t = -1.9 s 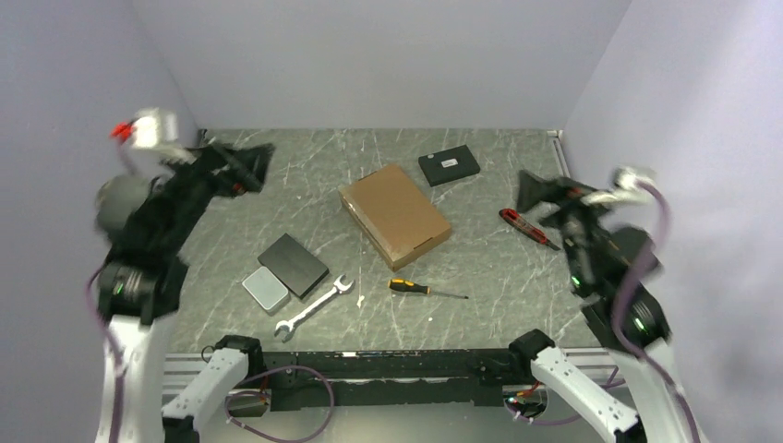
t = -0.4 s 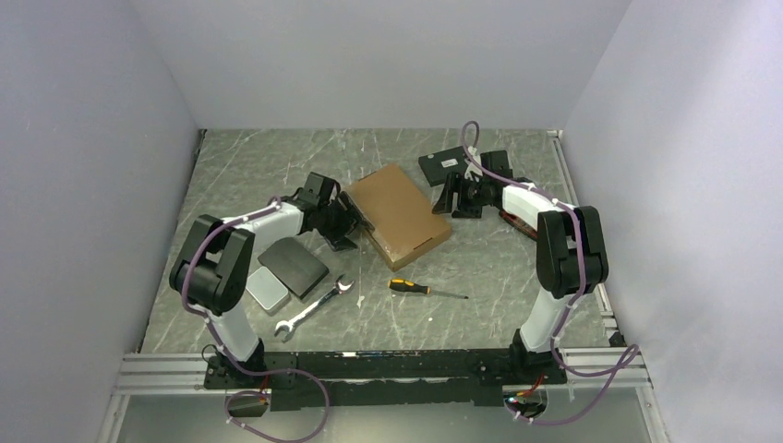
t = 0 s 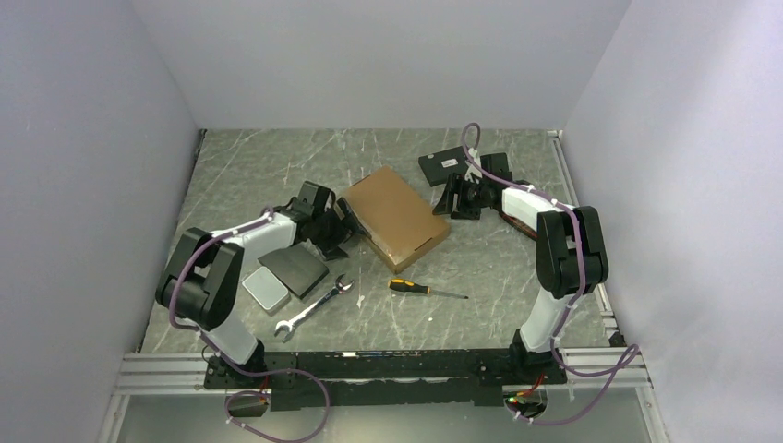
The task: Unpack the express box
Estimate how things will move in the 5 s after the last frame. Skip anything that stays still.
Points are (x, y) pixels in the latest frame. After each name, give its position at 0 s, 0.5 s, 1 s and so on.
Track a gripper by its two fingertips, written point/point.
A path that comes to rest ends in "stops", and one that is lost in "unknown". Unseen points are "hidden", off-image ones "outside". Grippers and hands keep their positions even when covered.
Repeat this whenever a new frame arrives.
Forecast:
brown cardboard box: (394, 218) (393, 219) (393, 219) (385, 224) (381, 219) (380, 221) (379, 224) (378, 224) (377, 222) (378, 221) (383, 226)
robot's left gripper: (348, 254)/(369, 236) (347, 258)/(365, 243) (357, 248)/(365, 240) (351, 242)/(353, 241) (344, 228)/(344, 228) (344, 227)/(344, 227) (340, 230)/(340, 230) (341, 231)/(341, 231) (340, 230)/(340, 230) (343, 227)/(343, 227) (329, 228)/(347, 221)
robot's right gripper: (435, 212)/(451, 216) (435, 212)/(449, 216) (437, 216)/(452, 221) (438, 216)/(459, 219) (403, 214)/(434, 209) (363, 232)/(396, 224) (345, 237)/(379, 224) (347, 239)/(382, 226) (356, 234)/(391, 225) (362, 231)/(397, 225) (368, 224)/(402, 219)

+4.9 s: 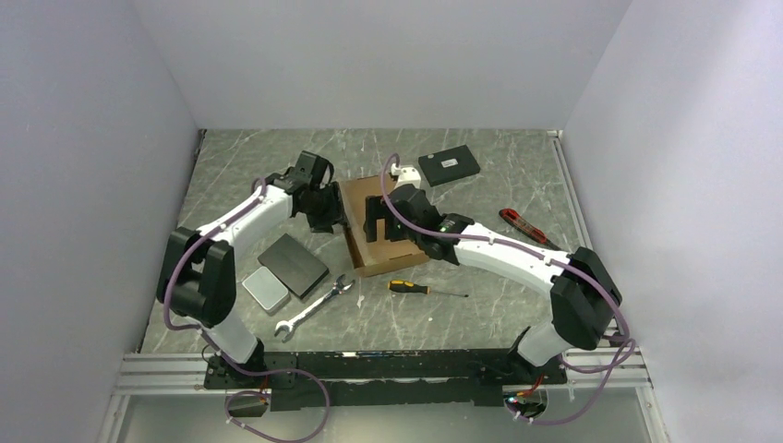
brown cardboard box: (383, 225) (383, 227) (383, 228) (383, 228) (382, 227) (380, 226) (379, 226) (375, 224) (357, 208) (338, 200) (334, 197)
robot's left gripper: (334, 230)/(348, 225) (313, 217)/(330, 206) (324, 210)/(336, 202) (326, 210)/(337, 204) (332, 207)/(336, 204) (327, 214)/(335, 208) (335, 233)/(342, 228) (338, 230)/(338, 230) (324, 202)/(324, 202) (311, 192)/(311, 192) (317, 187)/(317, 187)
robot's right gripper: (366, 226)/(399, 221) (363, 221)/(396, 215) (365, 213)/(390, 208) (365, 214)/(390, 209) (369, 210)/(392, 209) (369, 208)/(392, 208) (371, 210)/(394, 209) (372, 218)/(402, 212) (373, 206)/(404, 203) (366, 202)/(391, 207) (340, 192)/(364, 192)

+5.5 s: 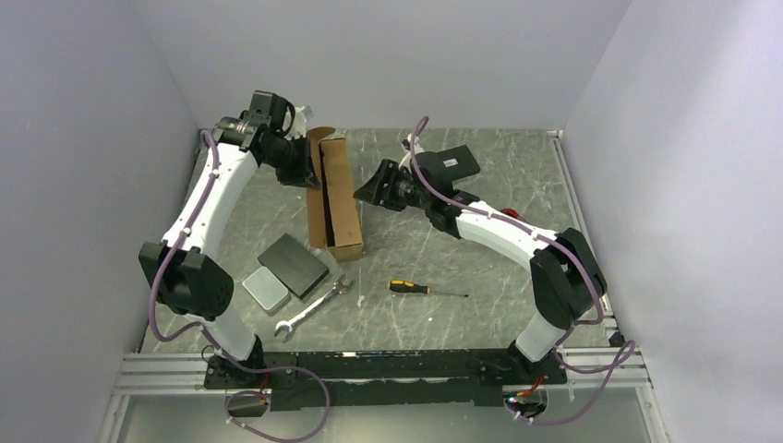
brown cardboard box: (335, 196) (342, 194) (343, 195) (351, 194) (364, 191) (367, 199) (365, 201) stops
long purple carton: hidden (346, 213) hidden hidden (367, 214) (372, 222) (373, 224) (375, 224) (379, 225) stops
robot's left gripper: (320, 187)/(320, 187) (323, 179)/(323, 179) (328, 173)/(328, 173) (324, 162)/(324, 162) (324, 157)/(324, 157) (321, 165)/(325, 165) (313, 178)/(319, 177) (308, 181)/(312, 180) stops
robot's right gripper: (356, 194)/(370, 198) (371, 193)/(383, 198) (416, 215)/(430, 222) (418, 217)/(440, 222) (406, 211)/(426, 218) (373, 198)/(401, 204) (375, 204)/(400, 208) (368, 211)/(393, 215) (377, 211)/(403, 216) (379, 206)/(410, 216) (372, 219)/(398, 231)

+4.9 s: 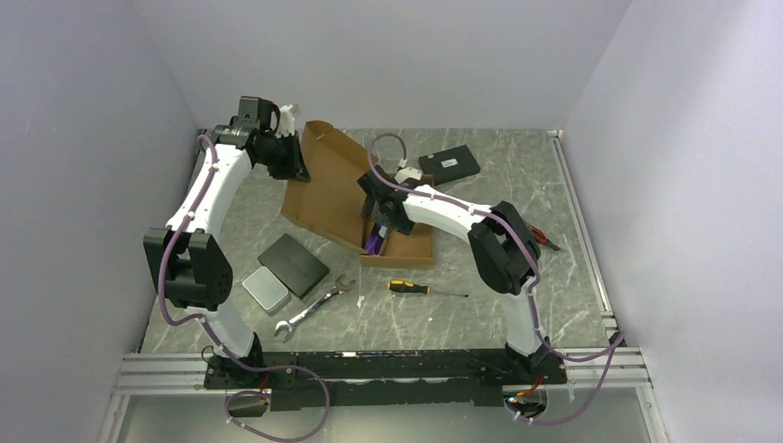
brown cardboard box: (360, 201) (357, 201) (349, 199) (327, 186) (306, 180) (295, 179) (284, 179) stops
long purple carton: (382, 226) (380, 226) (383, 225) (379, 201) (401, 195) (431, 218) (461, 241) (471, 249) stops
robot's left gripper: (309, 178)/(309, 178) (307, 178)/(307, 178) (299, 176)/(299, 176) (271, 175)/(271, 175) (224, 171)/(226, 168) (193, 193)/(216, 165) (214, 151)/(242, 135) (346, 172)/(364, 192) (306, 140)/(332, 171) (248, 139)/(282, 174) (202, 150)/(242, 182)
robot's right gripper: (372, 216)/(400, 228) (377, 225)/(394, 234) (381, 223)/(392, 228) (375, 189)/(387, 194) (421, 159)/(435, 165) (474, 218)/(487, 223) (466, 237)/(479, 241) (459, 245)/(483, 250) (473, 197)/(512, 202) (547, 184)/(592, 180) (622, 224)/(671, 213)

